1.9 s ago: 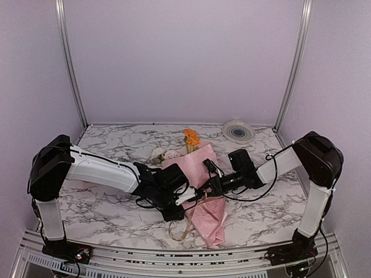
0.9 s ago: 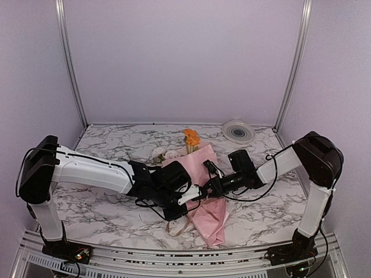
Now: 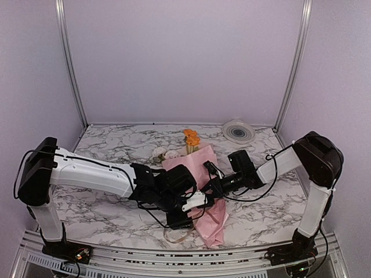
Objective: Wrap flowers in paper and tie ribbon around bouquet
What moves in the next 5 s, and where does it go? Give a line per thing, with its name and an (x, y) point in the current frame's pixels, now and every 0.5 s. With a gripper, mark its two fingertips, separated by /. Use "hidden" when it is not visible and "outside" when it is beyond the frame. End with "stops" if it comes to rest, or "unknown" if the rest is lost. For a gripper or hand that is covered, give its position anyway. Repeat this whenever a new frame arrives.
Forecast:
thin pink ribbon: (191, 222) (191, 222) (190, 221) (191, 209) (187, 205) (184, 200) (184, 200) (186, 200) (191, 201) (194, 202) (196, 196)
robot's left gripper: (189, 212)/(192, 228) (196, 214)/(199, 224) (194, 218)/(194, 218) (197, 198)/(197, 198) (192, 185)/(192, 185) (188, 182)/(188, 182) (187, 186)/(187, 187) (189, 188)/(189, 188) (196, 189)/(196, 189) (190, 210)/(190, 210) (195, 178)/(195, 178)
robot's right gripper: (199, 194)/(201, 194) (199, 194)/(201, 194) (199, 194)/(201, 195) (199, 195)/(202, 195) (200, 196)/(202, 196) (200, 197)/(202, 198) (201, 194)/(203, 195) (205, 188)/(208, 188) (206, 194)/(209, 194) stops

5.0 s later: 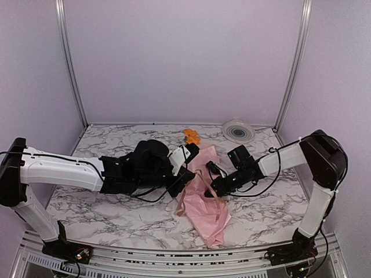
thin pink ribbon: (196, 195) (186, 195) (178, 199) stops
robot's left gripper: (194, 177)/(195, 177) (170, 178)/(170, 178) (170, 187)/(170, 187) (186, 188)/(186, 188) (188, 188)/(189, 188) (188, 186)/(188, 186) (190, 186)/(191, 186) stops
robot's right gripper: (206, 195)/(208, 195) (206, 195)/(208, 195) (205, 195)/(208, 195) (205, 195)/(207, 195) (203, 189)/(205, 190) (203, 189)/(205, 189) (203, 186)/(205, 186) (199, 193)/(202, 193) (201, 187)/(204, 186) (203, 211)/(209, 208) (207, 214)/(210, 212)

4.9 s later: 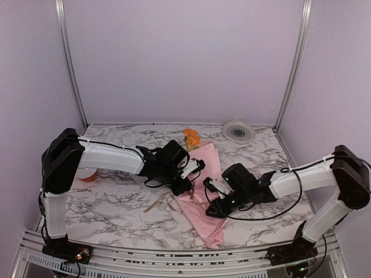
thin pink ribbon: (178, 200) (178, 200) (177, 200) (177, 200) (177, 200) (178, 200) (179, 196) (179, 194) (178, 192) (178, 193) (177, 196)
robot's left gripper: (189, 189)/(189, 189) (189, 189)/(189, 189) (189, 189)/(189, 189) (189, 189)/(189, 189) (189, 188)/(189, 188) (190, 189)/(190, 189) (192, 183)/(192, 184) (192, 176)/(192, 176) (185, 172)/(189, 178) (183, 167)/(190, 177) (174, 188)/(175, 196)
robot's right gripper: (206, 214)/(210, 211) (204, 217)/(207, 215) (203, 209)/(203, 209) (202, 195)/(202, 195) (194, 206)/(196, 204) (199, 197)/(202, 196) (200, 200)/(202, 200) (197, 203)/(199, 203) stops

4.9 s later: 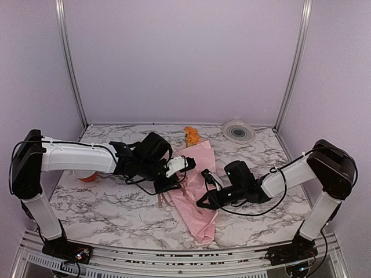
robot's left gripper: (178, 181)/(180, 188) (177, 190)/(177, 198) (180, 189)/(180, 195) (183, 187)/(183, 194) (186, 186)/(186, 193) (188, 185)/(188, 192) (188, 184)/(189, 193) (187, 184)/(187, 190) (184, 188)/(184, 188) (176, 194)/(176, 194) (168, 177)/(172, 191)

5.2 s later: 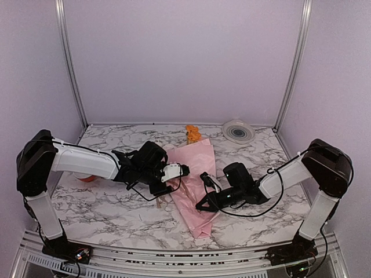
thin pink ribbon: (176, 195) (177, 196) (180, 195) (182, 203) (183, 200) (185, 195) (186, 193) (184, 208) stops
robot's left gripper: (170, 175)/(173, 190) (177, 184)/(177, 190) (175, 190)/(175, 190) (182, 207)/(182, 207) (189, 194)/(189, 194) (182, 175)/(182, 175) (186, 173)/(186, 174) (181, 207)/(181, 208) (181, 217)/(181, 217) stops
robot's right gripper: (197, 207)/(198, 207) (197, 206)/(198, 206) (200, 201)/(201, 201) (202, 196)/(203, 196) (203, 201)/(205, 201) (203, 201)/(204, 201) (203, 201)/(204, 201) (203, 201)/(204, 201) (198, 203)/(201, 203) (196, 204)/(199, 204) (196, 202)/(196, 202)

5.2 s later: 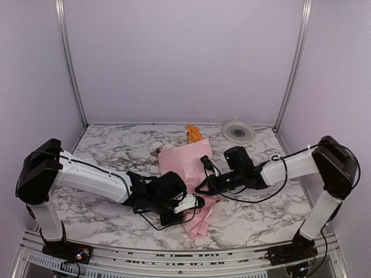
thin pink ribbon: (184, 209) (184, 209) (182, 209) (181, 209) (181, 209) (181, 209) (180, 208) (182, 207) (184, 204) (185, 201) (185, 197)
robot's left gripper: (183, 217)/(183, 217) (182, 213)/(183, 221) (178, 195)/(184, 211) (162, 200)/(168, 204) (166, 205)/(175, 210) (169, 207)/(170, 207) (166, 207)/(166, 207) (168, 206)/(176, 210) (176, 206)/(179, 208) (162, 207)/(162, 208) (156, 187)/(156, 188)
robot's right gripper: (196, 190)/(196, 190) (200, 183)/(200, 183) (203, 189)/(203, 189) (203, 187)/(205, 187) (196, 195)/(204, 193) (199, 192)/(202, 191) (201, 192)/(201, 192) (207, 187)/(207, 187) (205, 185)/(206, 185) (206, 185)/(206, 185) (215, 172)/(215, 172)

